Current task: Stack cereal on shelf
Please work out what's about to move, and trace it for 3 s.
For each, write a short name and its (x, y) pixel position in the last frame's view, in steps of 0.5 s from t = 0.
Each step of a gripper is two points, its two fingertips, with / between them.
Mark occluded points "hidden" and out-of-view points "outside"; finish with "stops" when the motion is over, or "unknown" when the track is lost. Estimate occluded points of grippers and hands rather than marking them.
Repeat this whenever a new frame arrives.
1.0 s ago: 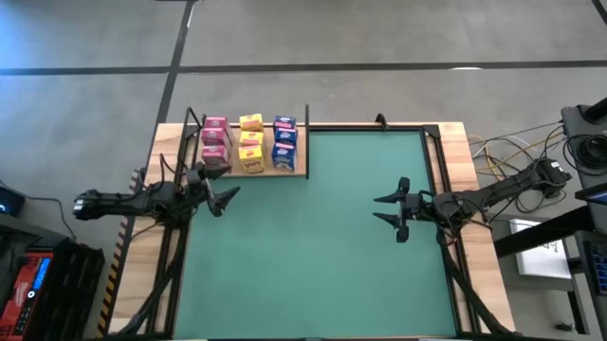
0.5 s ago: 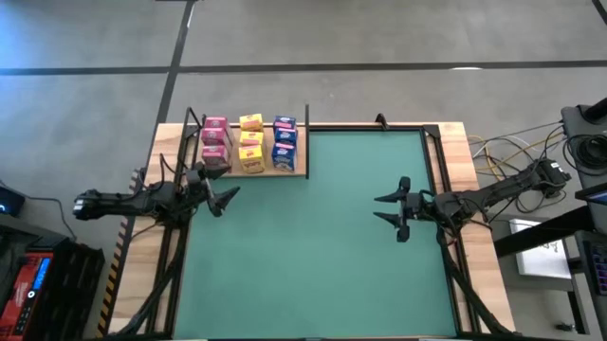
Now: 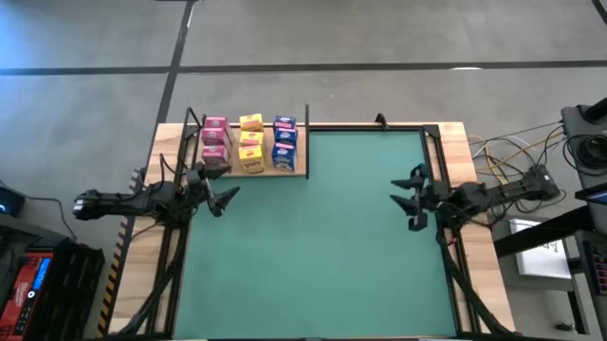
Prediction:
robot's right gripper: (388, 197)/(389, 184) (396, 187)/(397, 175) stops

